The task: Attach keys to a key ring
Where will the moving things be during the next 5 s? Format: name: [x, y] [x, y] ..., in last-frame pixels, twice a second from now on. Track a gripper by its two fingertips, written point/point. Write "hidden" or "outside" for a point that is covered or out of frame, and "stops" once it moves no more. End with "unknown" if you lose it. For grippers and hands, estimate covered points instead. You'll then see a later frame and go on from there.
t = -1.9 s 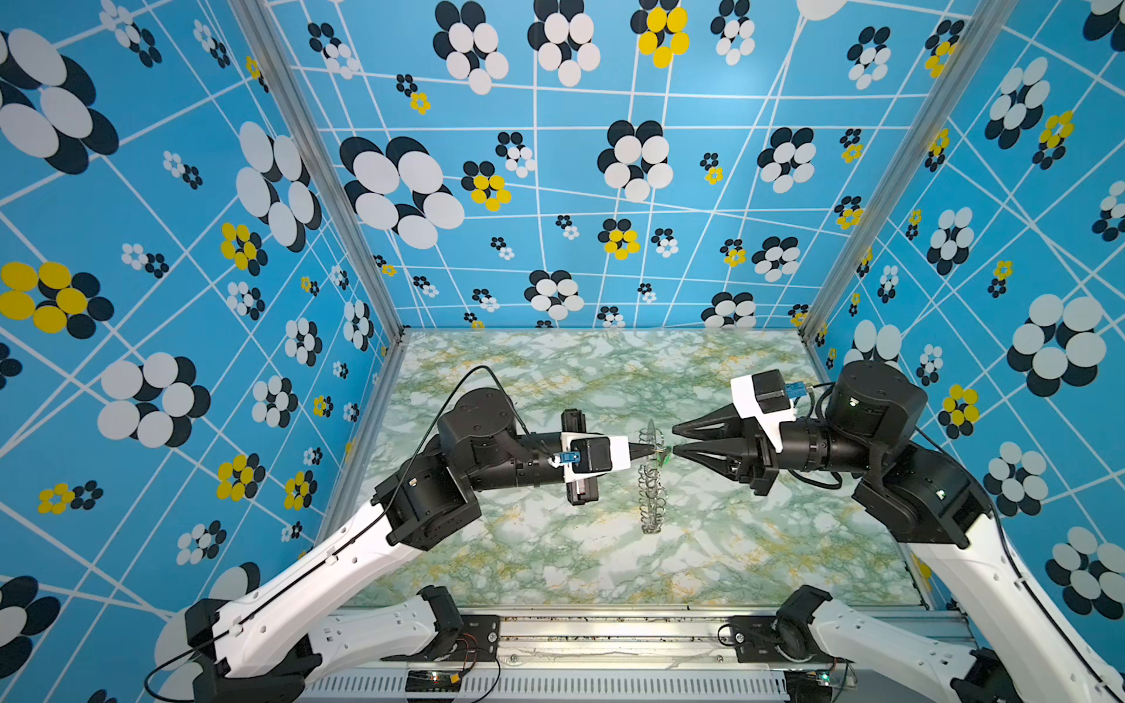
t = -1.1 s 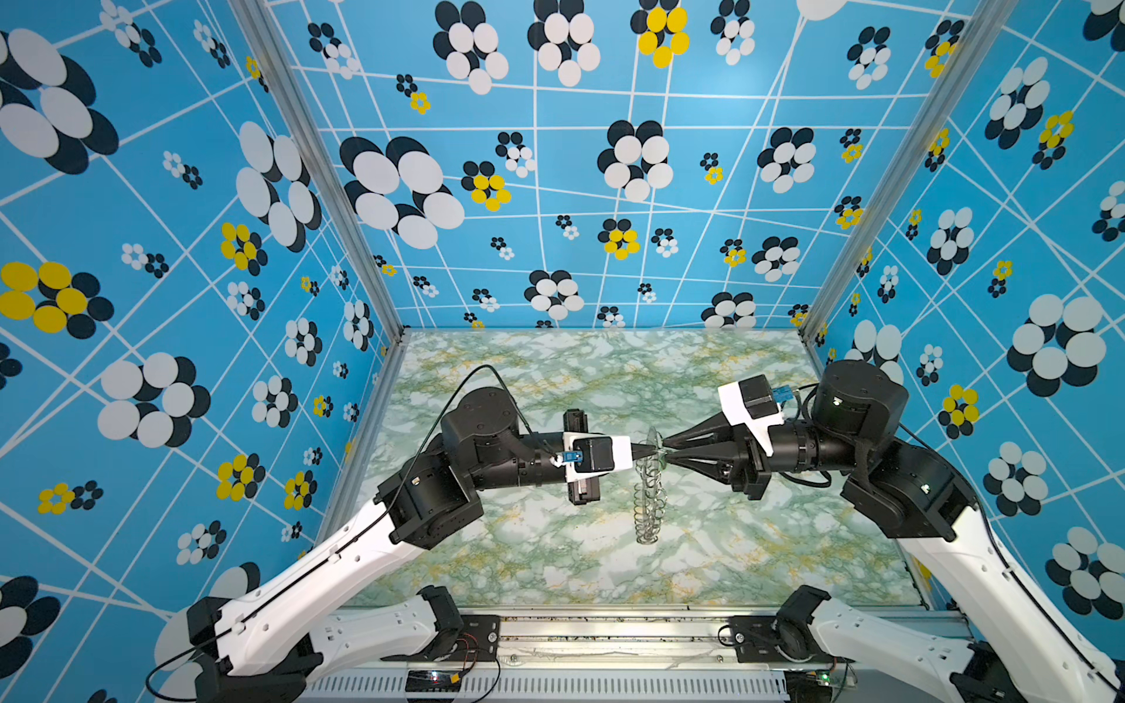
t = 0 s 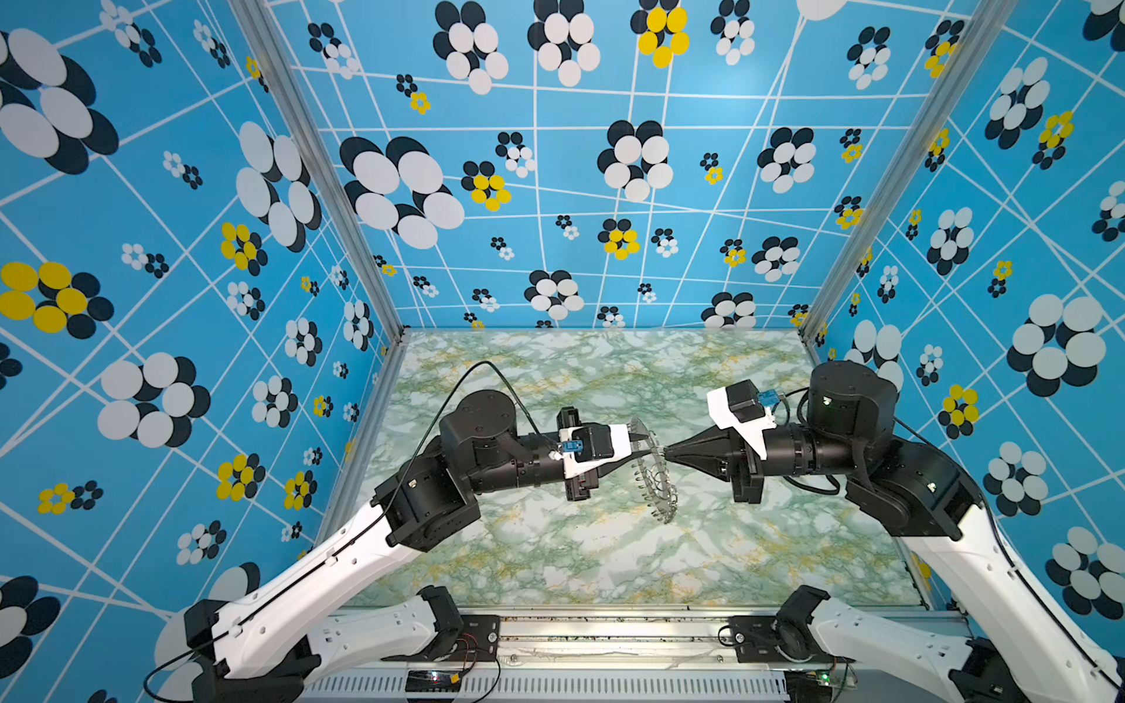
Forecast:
robot's left gripper: [646, 438]/[649, 451] [653, 429]/[656, 453] [660, 444]/[661, 458] [661, 447]/[662, 457] [664, 452]/[664, 454] [662, 451]/[662, 453] [667, 452]/[667, 453] [670, 449]/[670, 451] [666, 436]/[667, 438] [668, 417]/[668, 418] [667, 425]/[668, 426]
robot's right gripper: [665, 454]/[665, 454] [664, 456]/[664, 456] [665, 458]/[665, 458] [664, 459]/[664, 459] [664, 459]/[664, 459] [677, 464]/[678, 447] [675, 460]/[676, 442] [675, 455]/[675, 448] [672, 448]/[672, 448] [657, 455]/[657, 452] [683, 449]/[686, 433]

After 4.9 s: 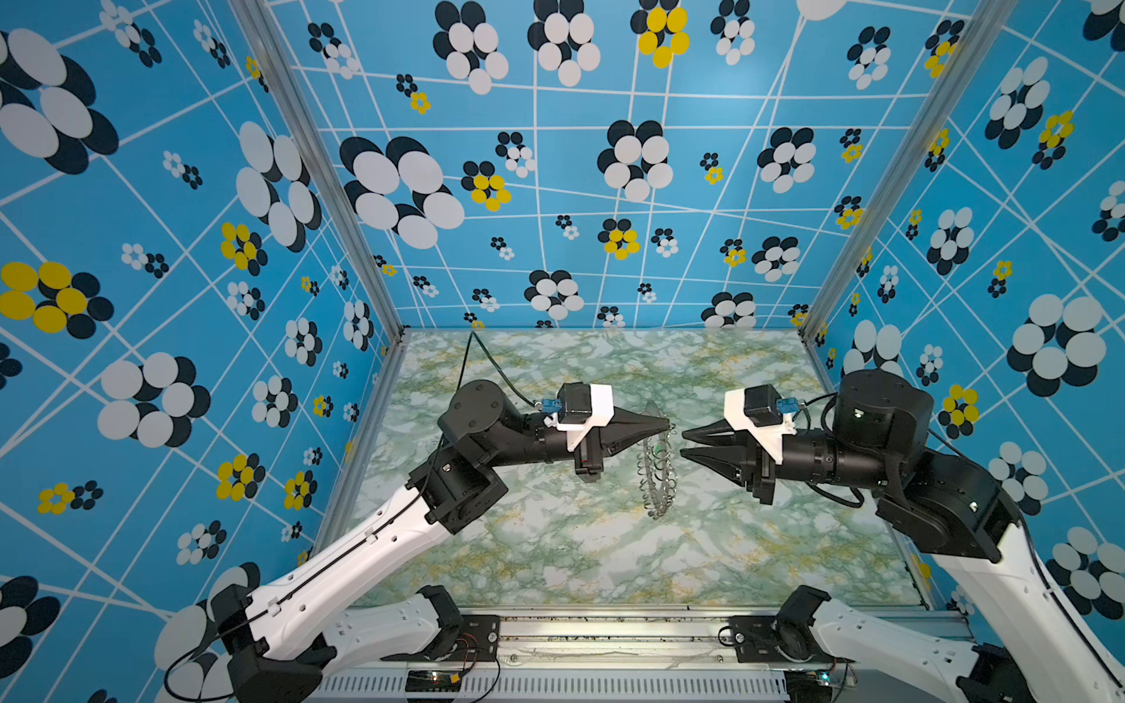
robot's left gripper: [667, 423]/[668, 425] [668, 429]/[668, 430] [669, 429]/[669, 431] [670, 426]/[670, 428] [674, 424]/[674, 425] [674, 426]/[674, 427] [674, 428]/[674, 430] [673, 430]/[673, 432] [674, 432]/[674, 434] [674, 432]/[674, 433] [662, 428]/[665, 449]

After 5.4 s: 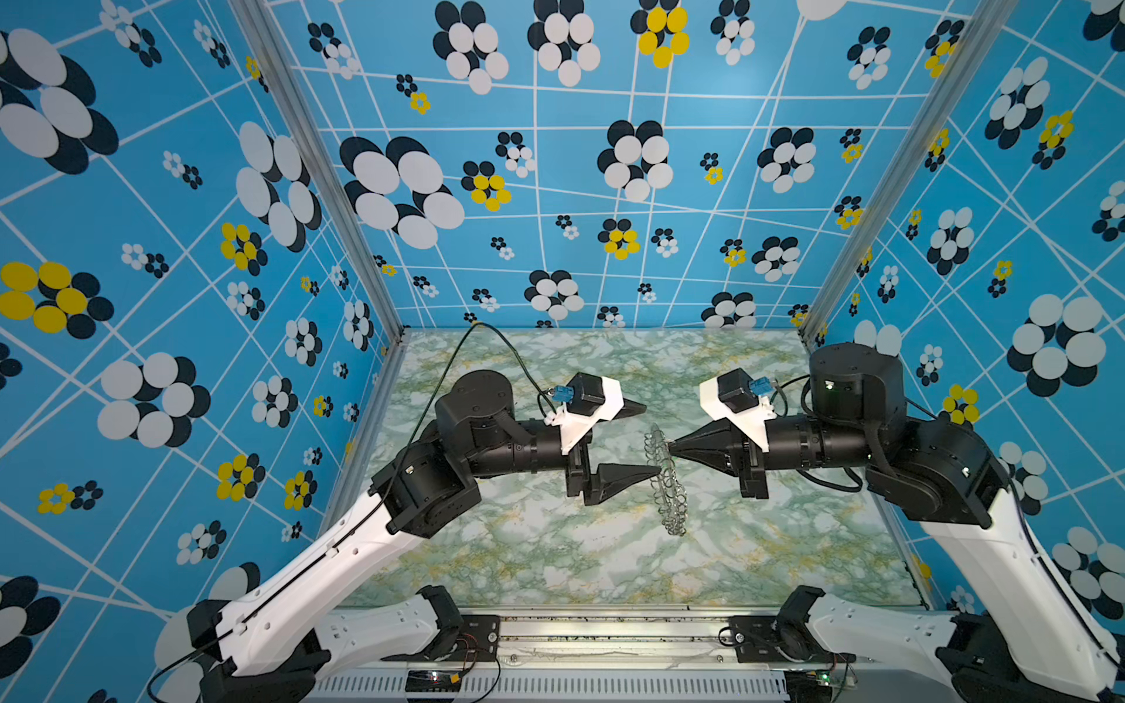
metal disc with key rings: [664, 480] [651, 477] [656, 475] [658, 478] [657, 481] [657, 475] [655, 470] [643, 450] [631, 430] [651, 442] [676, 459]
small green key: [668, 462] [664, 464] [665, 463] [666, 461] [669, 456] [670, 452] [669, 448] [669, 441] stops
robot's left gripper: [645, 411]/[659, 469] [661, 433]/[665, 453] [666, 444]/[667, 448] [668, 447]/[668, 448] [669, 436]/[669, 438] [671, 436]/[671, 437] [669, 430]/[669, 431] [667, 422]/[667, 423] stops
robot's right gripper: [670, 449]/[670, 449] [667, 452]/[667, 452] [667, 452]/[667, 452] [668, 457]/[669, 446] [675, 455]/[676, 433] [673, 450]/[674, 437] [670, 448]/[670, 447] [663, 449]/[663, 448] [648, 442]/[648, 442] [651, 462]/[652, 441] [689, 460]/[693, 431]

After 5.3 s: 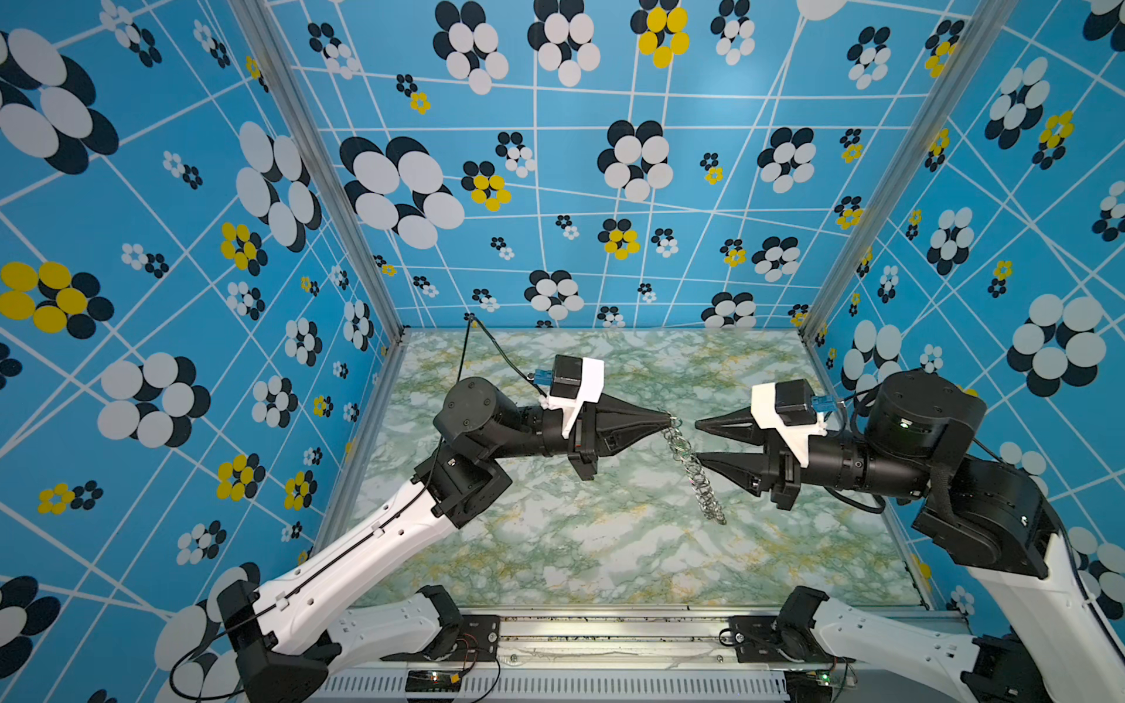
metal disc with key rings: [689, 467] [640, 451] [640, 455] [645, 471] [668, 466] [665, 476] [661, 470] [648, 473] [648, 474] stops
robot's left gripper: [669, 419]/[669, 421] [669, 423]/[669, 425] [667, 424]/[667, 426] [667, 425]/[667, 427] [667, 427]/[667, 429] [666, 427]/[667, 442] [664, 429]/[665, 445] [665, 437]/[666, 446] [665, 439]/[665, 440] [668, 432]/[668, 434] [670, 430]/[670, 432]
robot's right gripper: [692, 454]/[695, 426] [684, 438]/[685, 422] [675, 434]/[676, 425] [671, 434]/[671, 430] [670, 434]/[670, 434] [672, 439]/[672, 438] [666, 443]/[666, 443] [666, 446]/[666, 445] [668, 453]/[668, 437] [666, 469]/[668, 441] [662, 456]/[663, 436]

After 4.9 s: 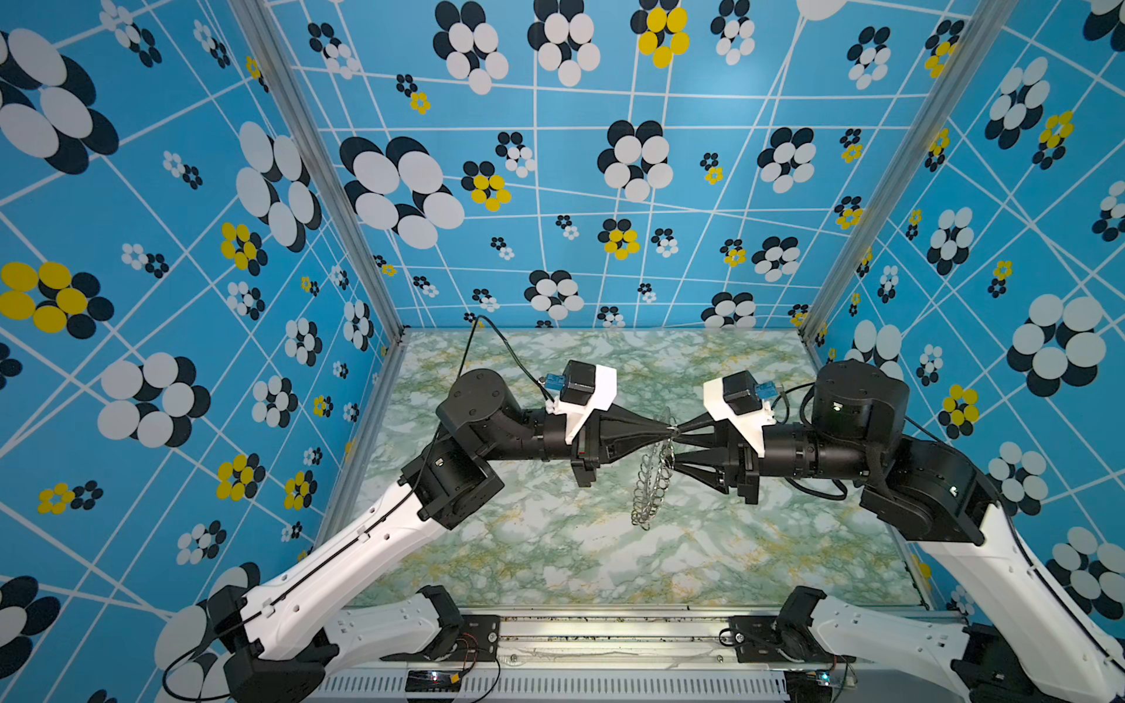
metal disc with key rings: [656, 473] [659, 469] [656, 465] [643, 471] [633, 477] stops
small green key: [670, 446] [676, 437] [671, 443] [660, 453] [657, 460] [657, 462] [654, 464] [648, 469] [644, 469] [644, 466] [652, 460]
robot's left gripper: [670, 431]/[670, 432] [670, 431]/[670, 432] [657, 435]/[657, 436] [647, 435]/[647, 436] [642, 447]/[642, 448] stops
robot's right gripper: [661, 459]/[663, 436] [662, 444]/[662, 444] [668, 450]/[668, 450] [657, 461]/[657, 461] [657, 470]/[657, 470] [661, 467]/[661, 467] [657, 469]/[657, 469] [648, 478]/[648, 478] [639, 476]/[639, 475] [640, 475]/[640, 474] [651, 467]/[651, 467]

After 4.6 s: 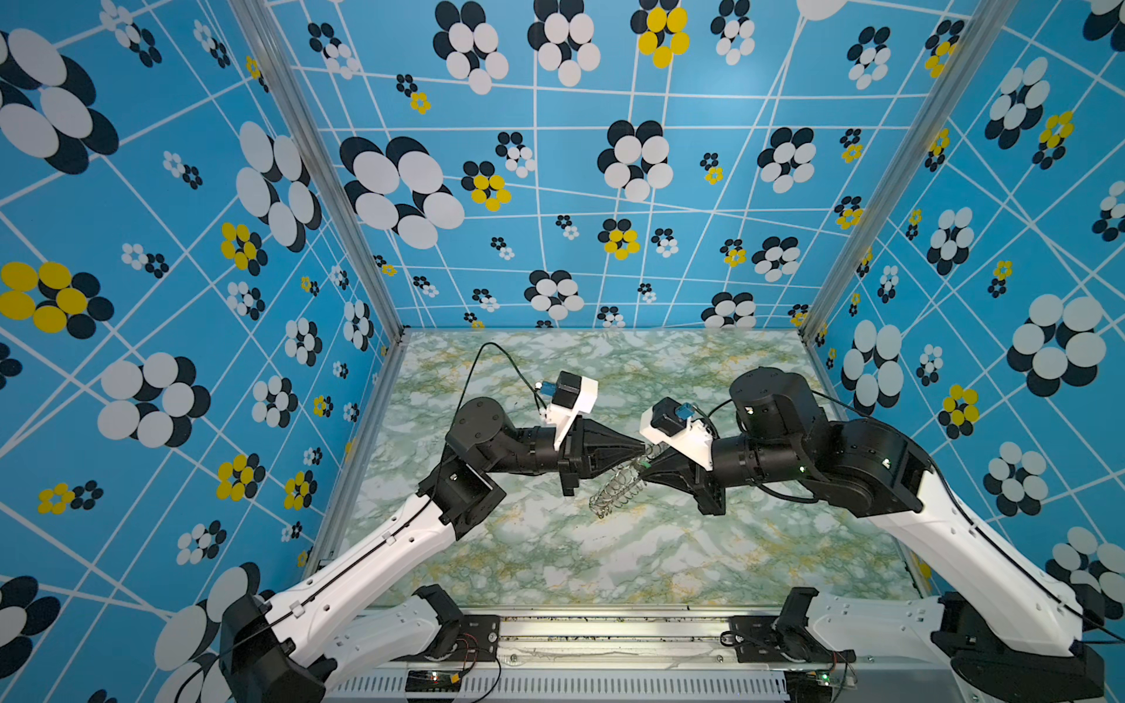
robot's right gripper: [642, 475]/[642, 474] [652, 467]/[652, 466] [658, 461]/[658, 461] [659, 465]/[659, 465] [656, 468]/[656, 468] [658, 464]/[658, 464] stops

